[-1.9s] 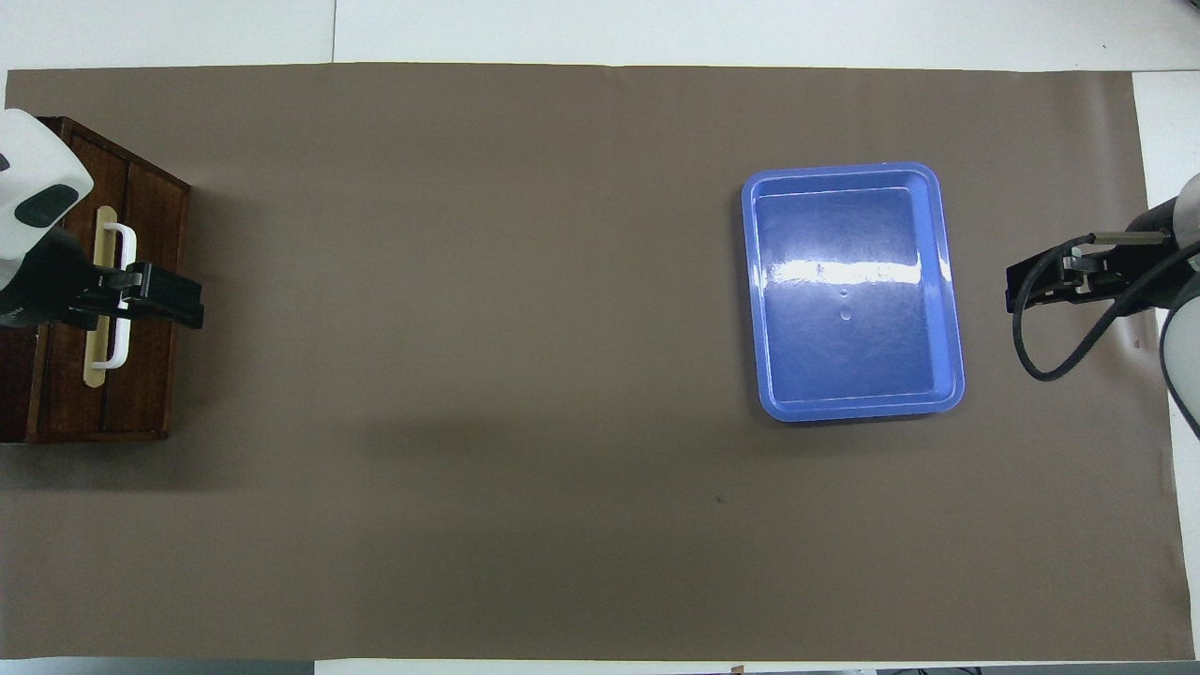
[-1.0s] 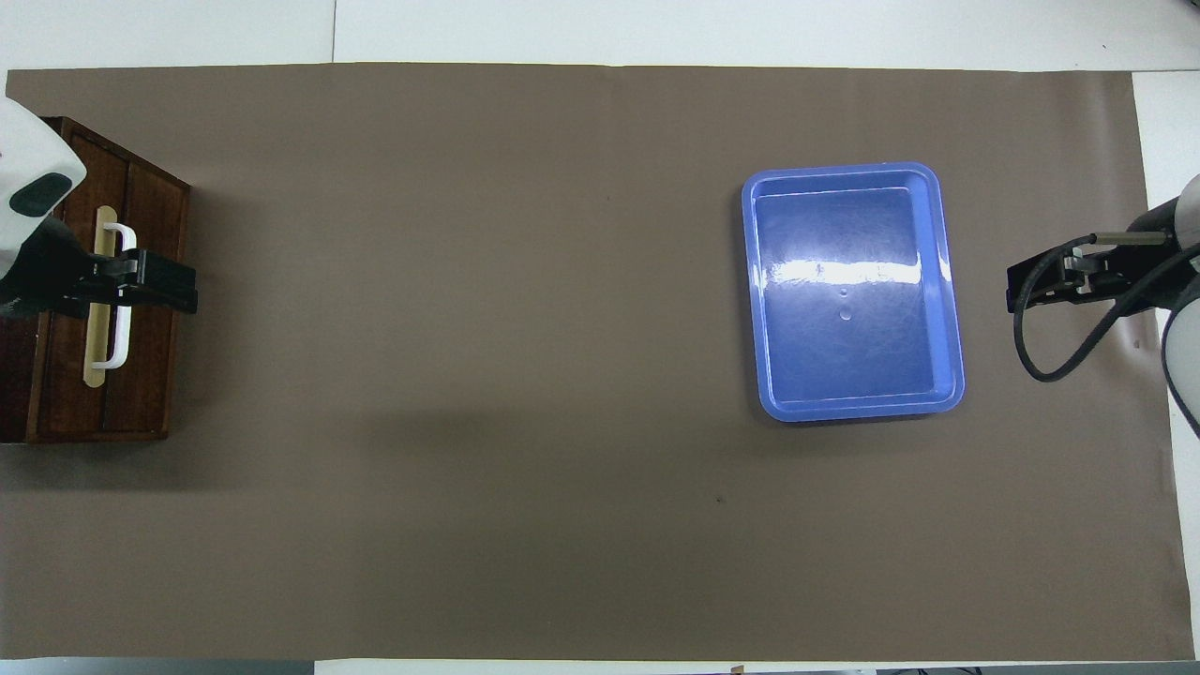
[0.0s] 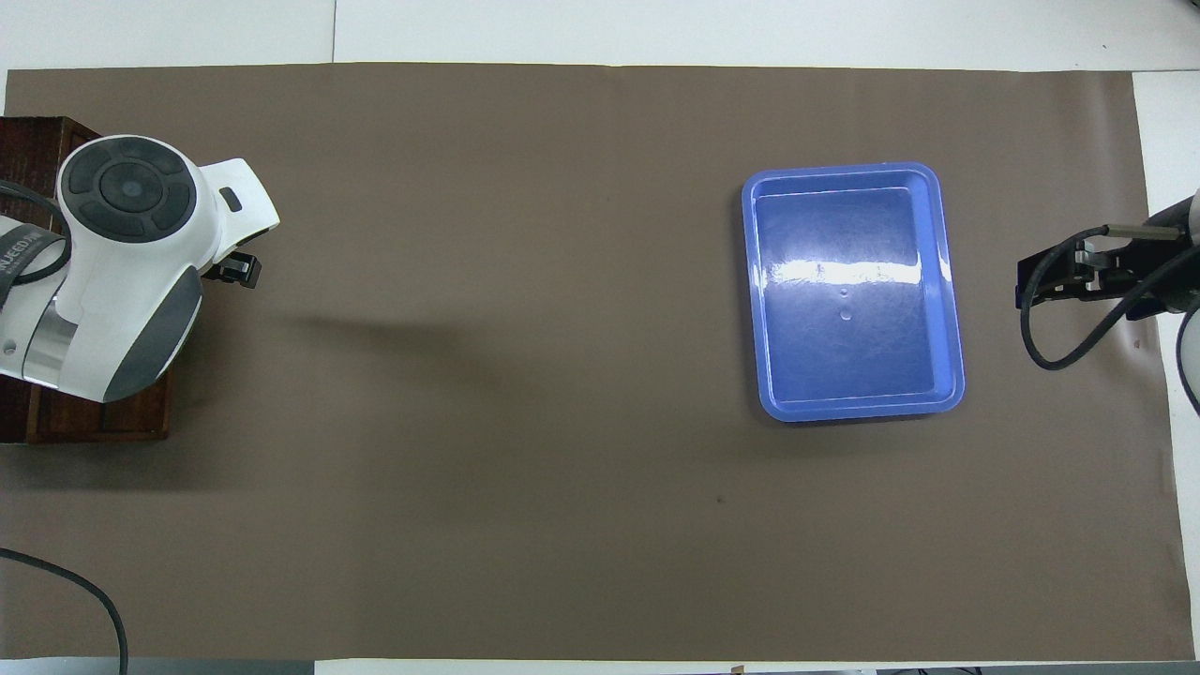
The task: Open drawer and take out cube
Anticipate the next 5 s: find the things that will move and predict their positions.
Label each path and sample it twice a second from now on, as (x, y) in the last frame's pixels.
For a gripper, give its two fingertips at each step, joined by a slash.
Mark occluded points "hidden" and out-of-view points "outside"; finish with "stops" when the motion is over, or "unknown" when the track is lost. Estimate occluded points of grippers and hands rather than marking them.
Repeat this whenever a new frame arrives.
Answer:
wooden drawer with white handle: (90, 287) (90, 287) (98, 286) (132, 283) (146, 283) stops
robot's left gripper: (224, 269)/(134, 245) (190, 282)/(101, 263) (210, 293)/(125, 279) (331, 269)/(253, 271) (336, 266)/(259, 271) (261, 218)/(176, 251) (162, 190)/(121, 262) (131, 231)/(112, 305) (154, 235)/(139, 309) (188, 236)/(151, 303) (198, 249)/(146, 309)
robot's right gripper: (1127, 308)/(1023, 298) (1125, 309)/(1021, 297) (1114, 315)/(1012, 295) (1038, 312)/(957, 259) (874, 294)/(839, 213) (798, 319)/(780, 238) (766, 329)/(748, 248) (751, 336)/(731, 255) stops

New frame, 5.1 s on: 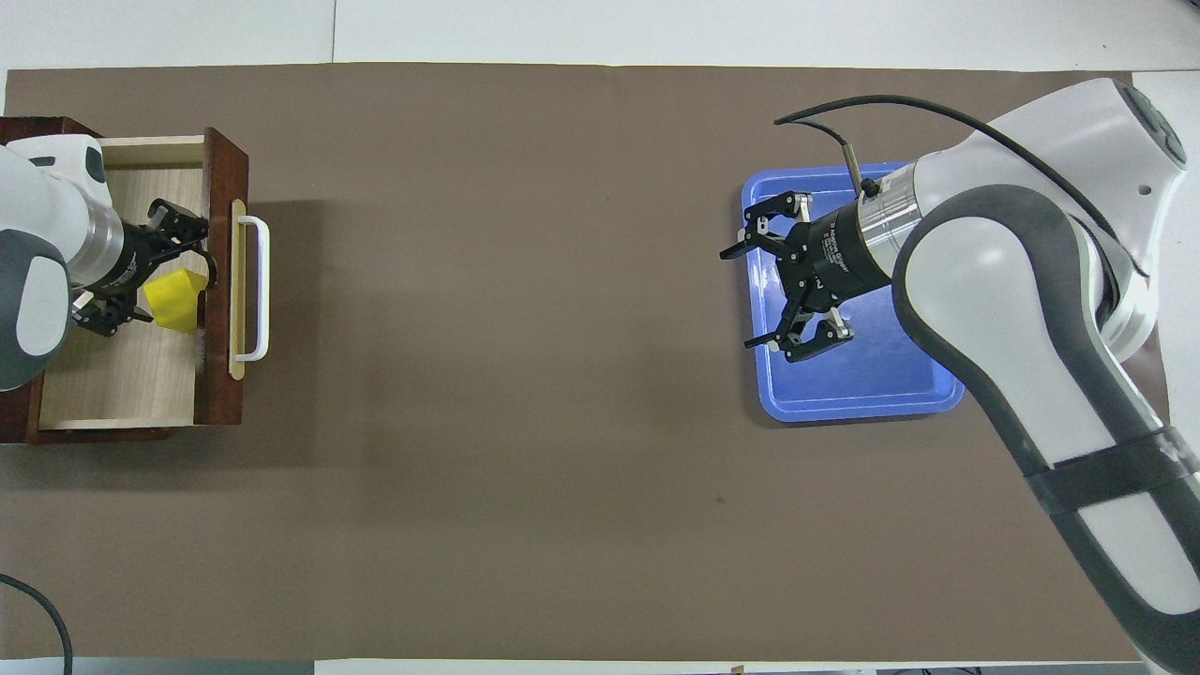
yellow cube: (172, 300) (176, 298) (168, 290) (197, 243) (310, 226) (407, 225) (501, 266) (510, 276) (507, 276) (516, 284) (520, 286)
robot's left gripper: (198, 251)/(145, 310) (189, 265)/(151, 302) (178, 261)/(141, 297) (191, 209)/(165, 255) (293, 195)/(283, 247) (421, 196)/(426, 249) (481, 236)/(484, 288) (490, 246)/(493, 297) (488, 246)/(490, 296) (499, 254)/(502, 305) (501, 256)/(503, 306)
robot's right gripper: (749, 340)/(725, 260) (752, 339)/(729, 258) (754, 338)/(732, 257) (753, 338)/(731, 258) (751, 339)/(728, 259) (748, 341)/(725, 261) (728, 358)/(699, 279) (687, 348)/(670, 265) (635, 316)/(634, 232) (586, 318)/(589, 237) (567, 325)/(572, 246)

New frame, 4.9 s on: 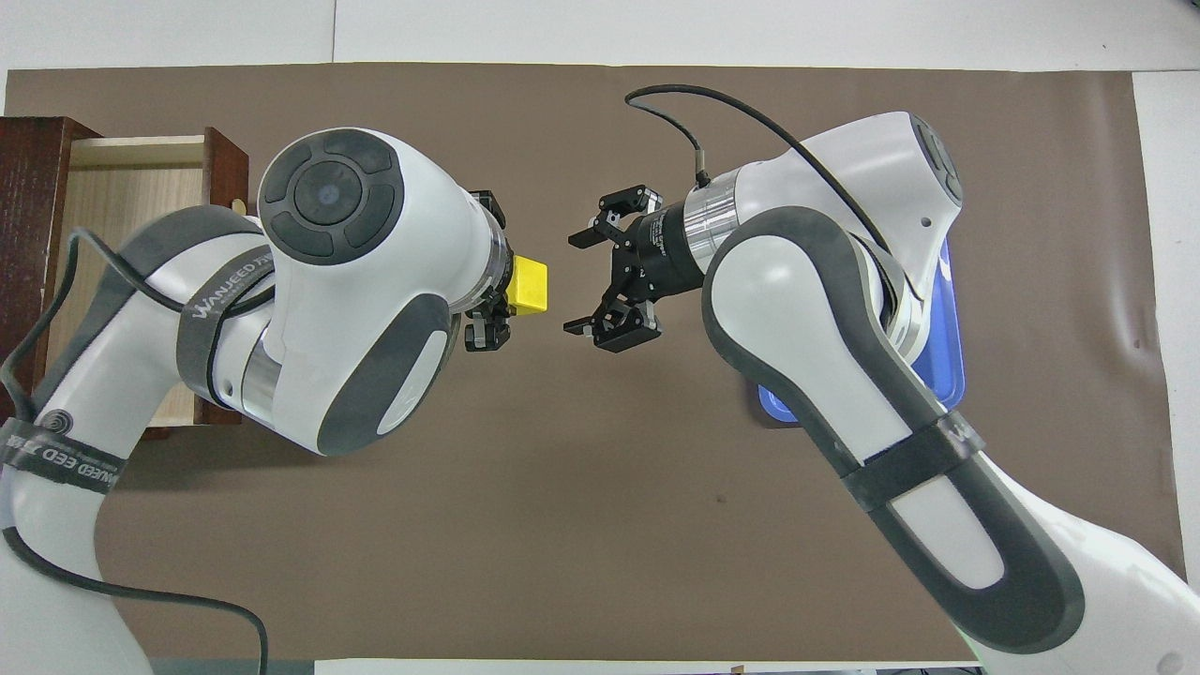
yellow cube: (519, 285) (523, 289) (525, 292) (527, 294) (527, 294) (527, 294) (527, 294) (530, 294) (539, 293) (645, 285) (783, 291)
robot's left gripper: (500, 255)/(503, 306) (506, 259)/(508, 309) (510, 264)/(512, 314) (509, 265)/(510, 315) (508, 265)/(510, 314) (508, 265)/(509, 314) (508, 268)/(509, 317) (510, 267)/(511, 317) (486, 243)/(490, 317) (348, 217)/(354, 297) (265, 230)/(265, 305)
robot's right gripper: (570, 326)/(573, 246) (551, 334)/(553, 254) (544, 339)/(542, 257) (547, 337)/(546, 256) (543, 340)/(543, 261) (532, 339)/(532, 273) (531, 323)/(531, 276) (534, 322)/(534, 276) (544, 320)/(543, 274) (639, 306)/(633, 261) (814, 313)/(797, 274)

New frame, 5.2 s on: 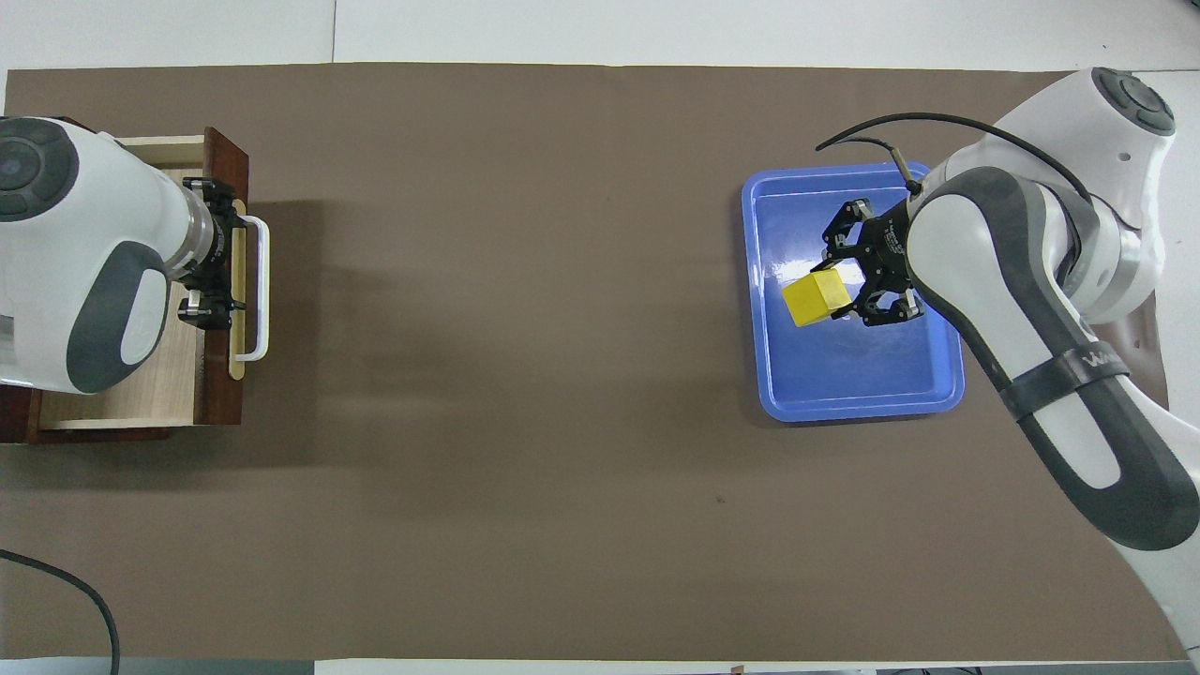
wooden drawer with white handle: (146, 283) (114, 283) (92, 287) stops
yellow cube: (816, 296) (871, 287) (851, 282) (844, 302) (869, 307) (881, 308) stops
robot's left gripper: (241, 227)/(240, 302) (165, 216)/(171, 291) (95, 221)/(101, 297) (93, 224)/(89, 302) (134, 236)/(72, 305) (160, 282)/(66, 321) (177, 308)/(77, 332) (180, 320)/(82, 331) (158, 314)/(61, 319) stops
robot's right gripper: (832, 312)/(814, 274) (890, 299)/(870, 264) (864, 298)/(855, 259) (856, 320)/(848, 282) (881, 324)/(874, 286) (895, 325)/(887, 287) (896, 334)/(884, 275) (930, 317)/(913, 242) (1011, 310)/(957, 235) (1107, 307)/(1014, 281) (1082, 315)/(986, 304)

